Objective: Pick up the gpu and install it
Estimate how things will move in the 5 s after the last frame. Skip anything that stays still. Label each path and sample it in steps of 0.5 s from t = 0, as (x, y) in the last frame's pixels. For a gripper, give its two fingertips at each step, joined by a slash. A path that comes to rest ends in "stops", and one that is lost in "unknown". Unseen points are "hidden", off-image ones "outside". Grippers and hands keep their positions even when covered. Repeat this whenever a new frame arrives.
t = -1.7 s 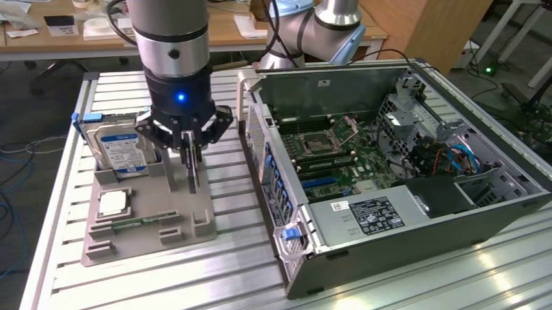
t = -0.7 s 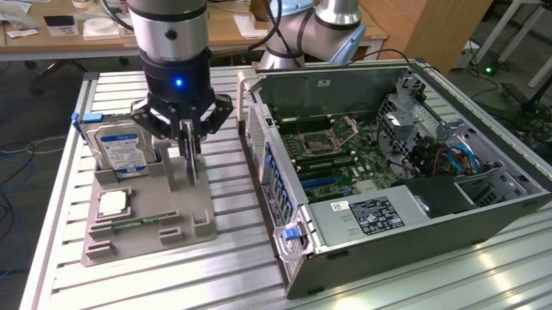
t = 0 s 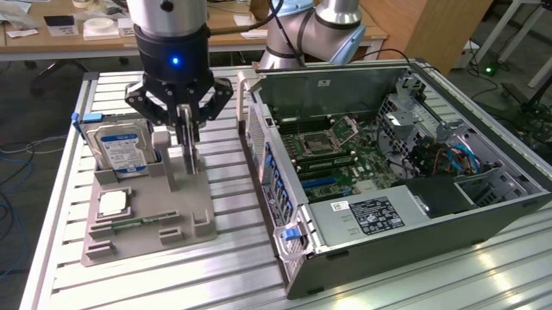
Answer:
graphics card: (187, 139) (186, 130) (185, 121) (183, 112) (182, 106) (181, 100) (181, 95) (180, 89) (184, 87) (193, 86) (201, 85)
gripper: (194, 140)/(182, 141) (193, 131)/(180, 133) (192, 123)/(179, 124) (191, 115)/(177, 116) (190, 108)/(176, 109) (189, 101)/(175, 102) (188, 94)/(174, 94) (188, 94)/(174, 94) (192, 93)/(177, 94) (199, 93)/(185, 93) (206, 92)/(191, 93)

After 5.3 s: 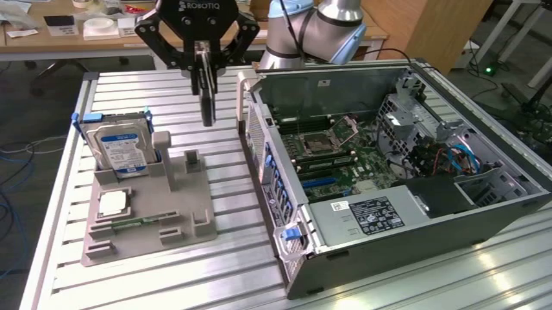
graphics card: (205, 84) (213, 83) (221, 83) (228, 82) (234, 82) (239, 81) (244, 81) (249, 81) (256, 81) (263, 81) (270, 81)
gripper: (211, 92)/(197, 92) (217, 91)/(203, 92) (224, 91)/(210, 91) (230, 90)/(216, 91) (235, 90)/(221, 90) (240, 89)/(227, 90) (244, 89)/(231, 90) (249, 89)/(235, 90) (254, 89)/(241, 90) (260, 89)/(247, 89) (266, 88)/(253, 89)

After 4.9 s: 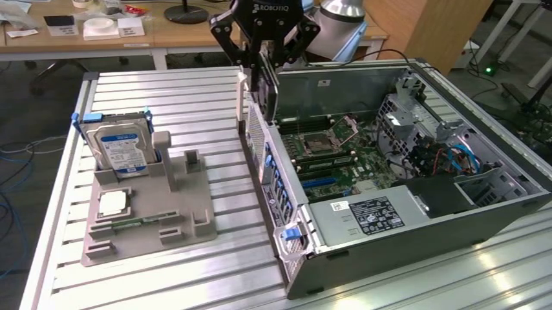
graphics card: (268, 81) (275, 81) (282, 81) (289, 81) (295, 81) (299, 81) (305, 81) (311, 81) (318, 81) (324, 81) (330, 81)
gripper: (265, 88)/(252, 89) (271, 88)/(259, 89) (278, 88)/(265, 88) (284, 87)/(272, 88) (289, 87)/(277, 88) (294, 87)/(282, 88) (299, 87)/(287, 87) (304, 86)/(293, 87) (311, 86)/(300, 87) (318, 86)/(307, 86) (325, 85)/(313, 86)

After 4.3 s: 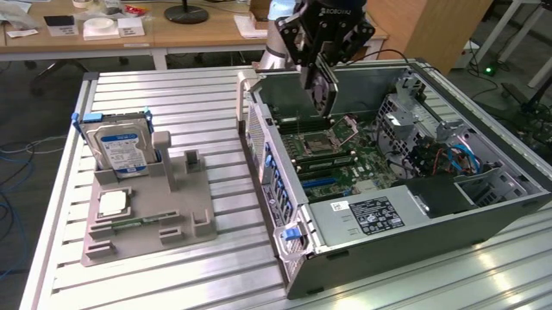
graphics card: (322, 81) (328, 81) (334, 81) (340, 80) (346, 80) (353, 80) (360, 80) (364, 80) (368, 79) (371, 79) (374, 78)
gripper: (315, 86)/(304, 86) (322, 86)/(311, 86) (328, 85)/(317, 86) (333, 85)/(323, 86) (340, 85)/(329, 85) (347, 84)/(336, 85) (353, 84)/(343, 85) (361, 84)/(350, 84) (367, 83)/(357, 84) (374, 83)/(364, 84) (374, 83)/(364, 84)

